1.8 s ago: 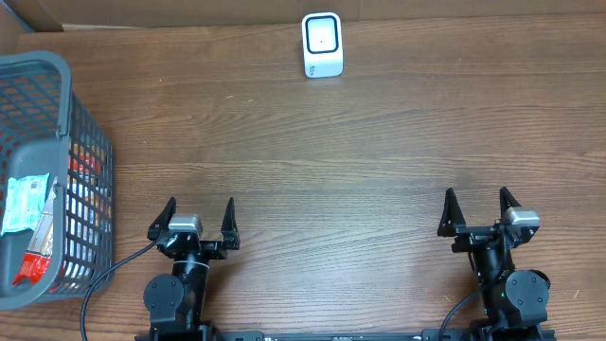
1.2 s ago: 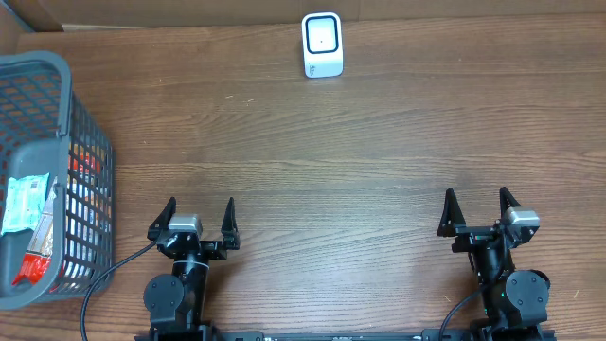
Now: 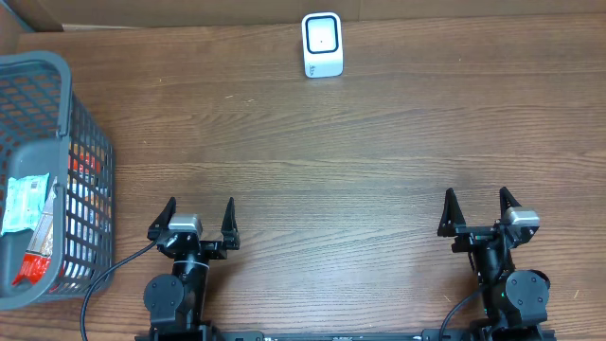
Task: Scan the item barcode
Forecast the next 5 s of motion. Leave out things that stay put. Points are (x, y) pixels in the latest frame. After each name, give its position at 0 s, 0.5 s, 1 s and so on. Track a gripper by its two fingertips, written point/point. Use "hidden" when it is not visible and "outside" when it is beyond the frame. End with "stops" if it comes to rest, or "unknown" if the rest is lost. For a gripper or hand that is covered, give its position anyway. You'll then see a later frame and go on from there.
robot's left gripper: (178, 199)/(228, 201) (178, 199)/(228, 201) (178, 199)/(228, 201) (178, 199)/(228, 201) (178, 199)/(228, 201) (178, 199)/(228, 201) (178, 199)/(228, 201) (178, 199)/(228, 201) (182, 198)/(231, 201) (172, 183)/(226, 189) (163, 140)/(221, 145)

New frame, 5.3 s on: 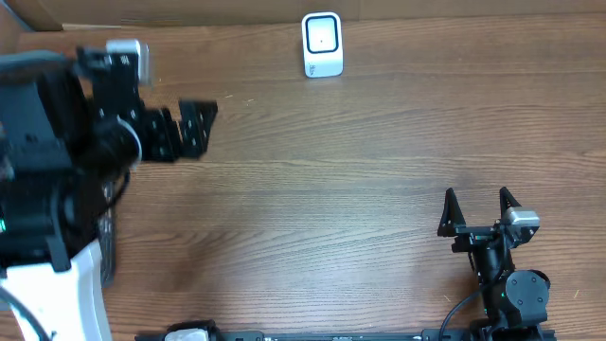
robot's left gripper: (151, 104)/(212, 106) (48, 63)/(112, 44) outside outside outside/(35, 167) outside/(25, 172) outside/(24, 182) outside/(22, 186) outside/(31, 196) (14, 204)/(48, 195) (32, 199)/(35, 198)

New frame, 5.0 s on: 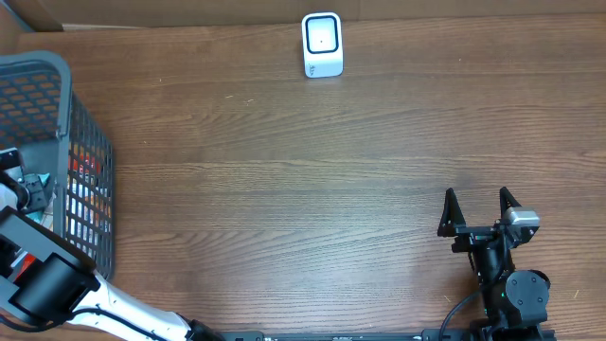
teal snack packet: (26, 203) (14, 187) (2, 170) (30, 177) (32, 177) (32, 177) (32, 177) (32, 177) (33, 177) (35, 176) (34, 169)
robot's left gripper: (32, 199)/(35, 198) (36, 194)/(36, 194) outside outside outside/(17, 136) outside/(45, 141) (13, 164)/(61, 156) (0, 170)/(49, 161) (10, 176)/(50, 170) (35, 177)/(35, 177) (38, 172)/(39, 172)

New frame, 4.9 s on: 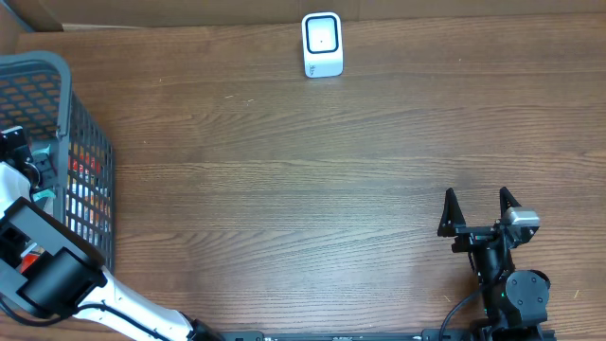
teal snack packet: (38, 173) (16, 152) hidden hidden hidden (324, 148) (340, 175) (343, 181) stops
robot's left gripper: (41, 174)/(41, 174) (18, 154)/(18, 154) outside (87, 33)/(87, 33) (260, 77)/(261, 77) (332, 152)/(332, 152) (321, 174)/(361, 186) (285, 73)/(339, 84) (65, 93)/(126, 68) outside/(0, 93) outside/(12, 133)

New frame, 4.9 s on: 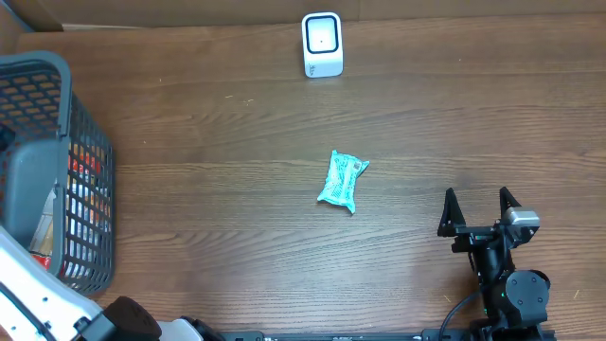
spaghetti pack with red ends: (58, 219) (58, 219) (58, 219) (58, 219) (52, 209) (50, 208) (48, 206) (46, 205) (47, 188) (34, 176) (27, 152)
white printed tube: (80, 216) (80, 216) (80, 216) (80, 216) (80, 219) (79, 219) (79, 219) (78, 218) (70, 200) (65, 189) (67, 187)
robot's left gripper: outside outside/(46, 160) (39, 204)/(83, 190) (52, 203)/(92, 193) (64, 179)/(64, 179) (48, 184)/(65, 177) (34, 185)/(69, 169) (44, 174)/(47, 173) (51, 171)/(53, 170) outside outside

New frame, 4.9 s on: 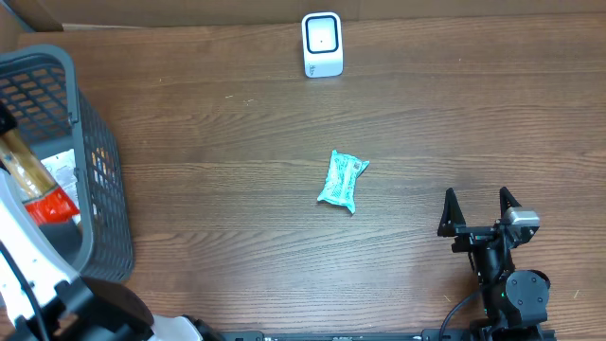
spaghetti pack with red ends: (22, 163) (48, 108) (213, 140) (277, 182) (294, 191) (299, 192) stops
robot's left gripper: outside outside (233, 81)/(235, 80) (286, 150)/(287, 150) (285, 150)/(326, 145) (247, 91)/(296, 83) (76, 107)/(127, 72) outside (5, 202)/(32, 163) (48, 202)/(76, 175) (76, 205)/(86, 195)

